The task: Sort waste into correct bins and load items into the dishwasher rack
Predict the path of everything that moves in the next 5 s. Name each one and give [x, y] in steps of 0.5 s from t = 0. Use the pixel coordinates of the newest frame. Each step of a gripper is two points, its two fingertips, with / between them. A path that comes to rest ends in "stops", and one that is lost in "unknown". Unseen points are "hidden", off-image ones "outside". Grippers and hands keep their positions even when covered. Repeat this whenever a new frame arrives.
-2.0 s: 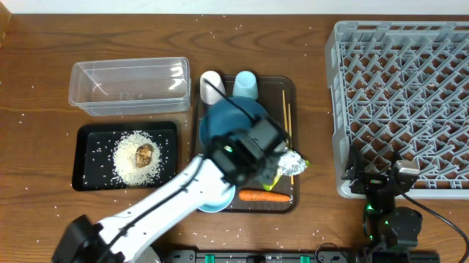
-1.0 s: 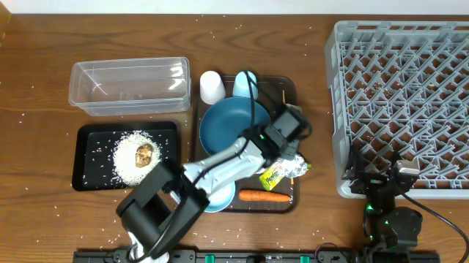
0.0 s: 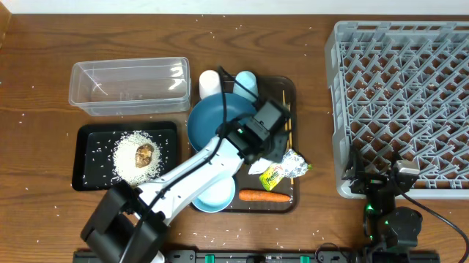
yellow and silver foil wrapper: [285, 169] [285, 169] [285, 169] [286, 171] [290, 172] [293, 174] [296, 174] [292, 175] [283, 178] [283, 179] hidden
robot's left gripper: [268, 144]/[283, 149] [270, 164]/[285, 171] [267, 162]/[281, 170] [266, 167]/[279, 174] [270, 171]/[283, 179] [269, 176]/[280, 183] [274, 178]/[276, 179] [278, 174]/[278, 175] [261, 150]/[262, 150] [281, 176]/[297, 185] [288, 184]/[304, 195]

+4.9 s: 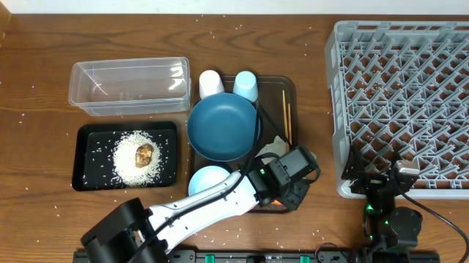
robot's left gripper: [288, 185]/[303, 195] [290, 178]/[305, 189] [299, 181]/[299, 181] [313, 168]/[314, 168] [221, 96]/[222, 96] [154, 47]/[155, 46] [136, 55]/[156, 43] [204, 85]/[222, 82] [272, 142]/[304, 159] [264, 162]/[299, 168] [264, 157]/[295, 173]

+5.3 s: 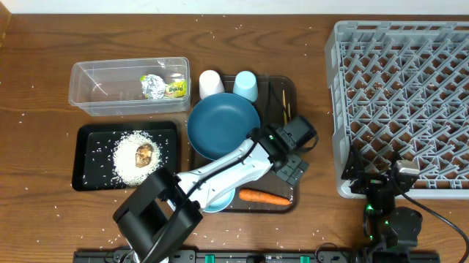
robot's left gripper: [268, 150]/[296, 172] [270, 145]/[286, 168] [266, 149]/[276, 169] [270, 158]/[271, 159] [281, 161]/[282, 162] [274, 122]/[274, 123] [153, 49]/[154, 48] [146, 59]/[148, 49] [155, 60]/[158, 45] [218, 85]/[241, 75] [266, 142]/[302, 149]

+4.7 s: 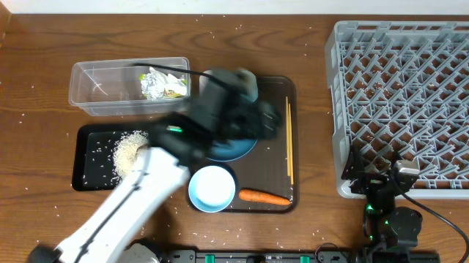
robot's left gripper: [249, 120]/[283, 119] [263, 145]/[299, 152] [230, 145]/[271, 152] [125, 180]/[169, 164] [100, 188]/[140, 163] [138, 166]/[177, 149] [222, 175]/[256, 188] [235, 173]/[259, 203] [254, 177]/[265, 212] [260, 178]/[268, 211] [261, 181]/[267, 209]

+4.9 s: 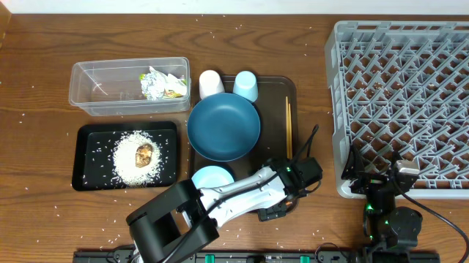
orange carrot: hidden hidden hidden hidden hidden hidden [133, 132] [129, 147] [127, 162] [129, 167] [130, 167]
brown food scrap: [144, 155] [144, 155] [144, 155] [144, 155] [144, 155] [144, 155] [144, 155] [144, 155] [145, 149] [148, 140] [148, 140]
robot's left gripper: [260, 181]/[266, 211] [263, 183]/[268, 205] [260, 194]/[263, 208] [259, 198]/[261, 207] [259, 199]/[261, 206] [252, 162]/[257, 168] [137, 122]/[143, 119] [129, 160]/[131, 154] [124, 165]/[127, 153] [128, 164]/[132, 152] [89, 181]/[94, 143]

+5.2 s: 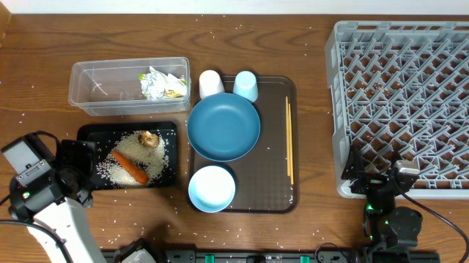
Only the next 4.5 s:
robot's right gripper: [354, 146]/[391, 151] [348, 146]/[384, 149] [312, 180]/[318, 164] [321, 165]/[330, 147] [305, 118]/[335, 109] [225, 160]/[257, 137] [182, 209]/[208, 181] [193, 210]/[211, 192] [196, 210]/[210, 195] [200, 207]/[211, 195]

